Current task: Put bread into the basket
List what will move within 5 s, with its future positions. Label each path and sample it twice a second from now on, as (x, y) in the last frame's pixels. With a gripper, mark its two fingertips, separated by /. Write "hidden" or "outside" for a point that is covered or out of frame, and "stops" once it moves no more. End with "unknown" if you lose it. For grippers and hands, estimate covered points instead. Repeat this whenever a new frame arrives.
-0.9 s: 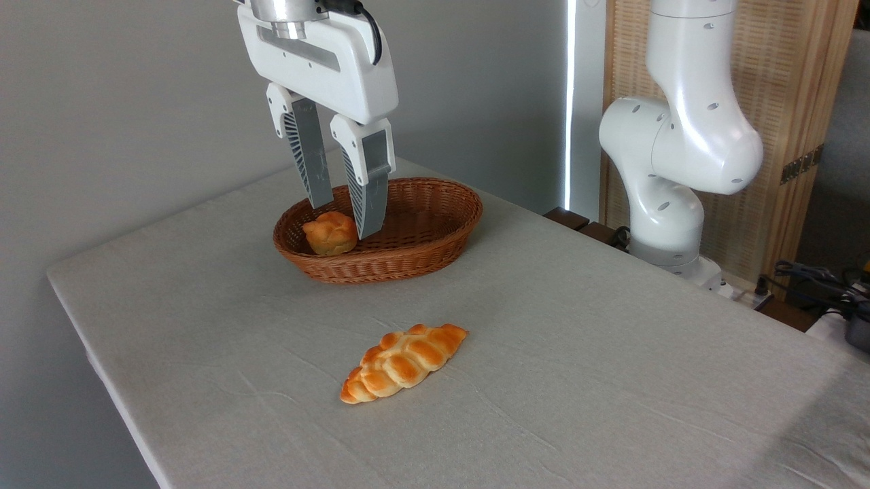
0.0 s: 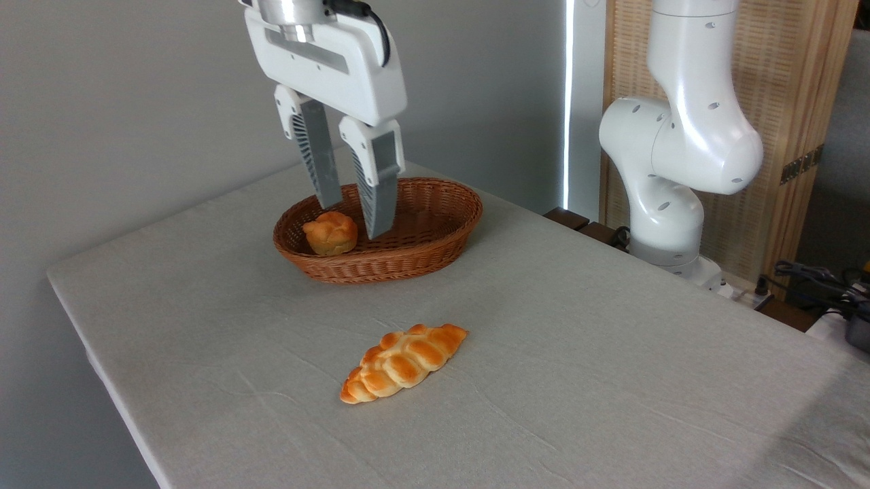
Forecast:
braided bread loaf: (402, 363) (402, 363) (402, 362) (401, 360) (400, 358) (400, 319) (400, 272) (401, 224) (406, 221) (413, 229) (420, 236)
robot gripper: (330, 205)/(379, 235) (354, 272)/(400, 304) (374, 327)/(416, 361) (379, 338)/(416, 365) (385, 350)/(416, 369) (390, 314)/(415, 330) (395, 267)/(413, 281) (400, 220)/(411, 233) (378, 209)/(398, 225) (349, 208)/(382, 228) (319, 206)/(366, 231)

